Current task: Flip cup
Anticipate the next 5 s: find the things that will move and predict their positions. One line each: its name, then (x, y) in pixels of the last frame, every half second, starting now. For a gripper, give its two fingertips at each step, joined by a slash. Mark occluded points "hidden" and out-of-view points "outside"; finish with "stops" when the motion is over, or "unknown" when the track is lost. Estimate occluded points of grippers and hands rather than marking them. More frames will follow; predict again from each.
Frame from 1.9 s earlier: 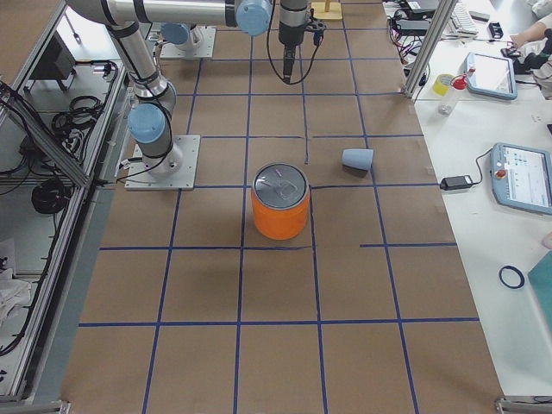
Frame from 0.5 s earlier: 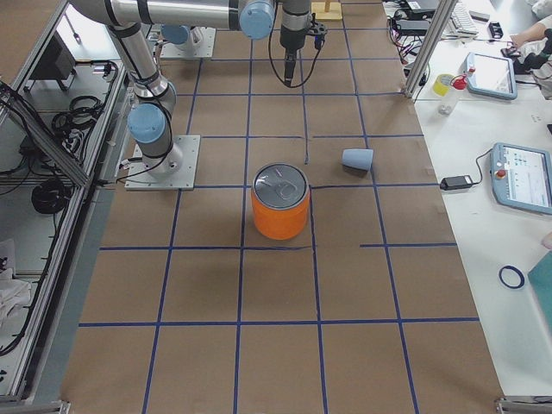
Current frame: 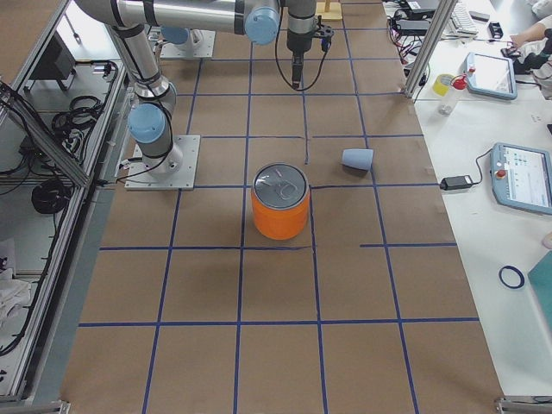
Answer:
light blue cup: (357, 159) (357, 159) (357, 159) (357, 159) (357, 159) (357, 159) (358, 159) (355, 148) (348, 122) (341, 96) (333, 79)
robot's right gripper: (297, 71)/(295, 88) (305, 79)/(304, 95) (318, 102)/(317, 119) (337, 129)/(337, 146) (348, 144)/(348, 161) (354, 152)/(354, 168) (355, 154)/(356, 171) (357, 156)/(359, 169) (359, 134)/(365, 147) (346, 95)/(357, 104) (325, 75)/(340, 78)

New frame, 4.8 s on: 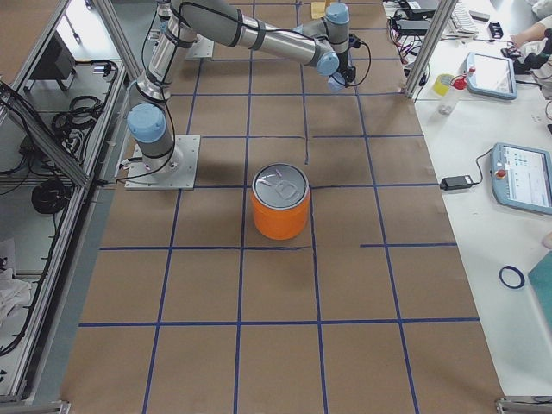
light blue cup: (337, 81) (326, 77) (316, 73) (315, 74) (315, 74) (315, 73) (314, 72) (314, 72) stops
robot's left gripper: outside outside outside outside outside outside outside outside outside (304, 22)/(307, 23) (309, 47)/(313, 46)
robot's right gripper: (333, 81)/(347, 88) (318, 72)/(333, 72) (310, 76)/(325, 73) (309, 78)/(324, 74) (308, 77)/(324, 74) (308, 76)/(323, 73) (306, 74)/(325, 70) (313, 65)/(332, 63) (332, 73)/(350, 80) (332, 72)/(344, 86) (335, 75)/(344, 90)

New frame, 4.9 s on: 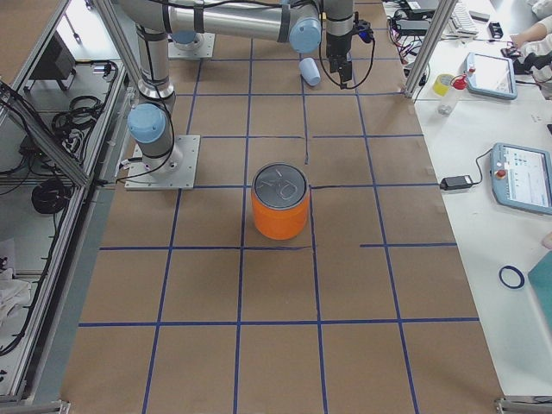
light blue cup: (310, 72) (310, 72) (310, 71) (313, 68) (324, 59) (331, 54) (334, 56) (336, 58) (341, 54) (347, 47) hidden
robot's left gripper: (308, 44)/(312, 43) (311, 60)/(315, 56) (314, 65)/(317, 61) (317, 63)/(317, 63) (329, 49)/(329, 49) (338, 46)/(339, 46) (339, 48)/(339, 48) (336, 58)/(336, 58) (340, 58)/(340, 59) (349, 39)/(349, 40) (341, 29)/(340, 30)
robot's right gripper: (334, 74)/(343, 89) (336, 77)/(343, 93) (335, 68)/(339, 85) (333, 65)/(336, 82) (328, 67)/(331, 84) (327, 68)/(330, 84) (326, 70)/(329, 86) stops

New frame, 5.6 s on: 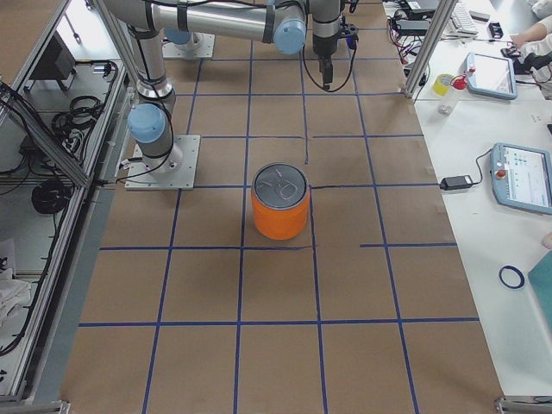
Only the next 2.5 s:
robot's left gripper: (337, 33)/(336, 35) (336, 19)/(334, 28) outside/(321, 1) outside outside outside
robot's right gripper: (323, 73)/(326, 90) (322, 75)/(325, 92) (319, 73)/(322, 89) (306, 64)/(308, 81) (296, 65)/(299, 82) (299, 68)/(301, 84)

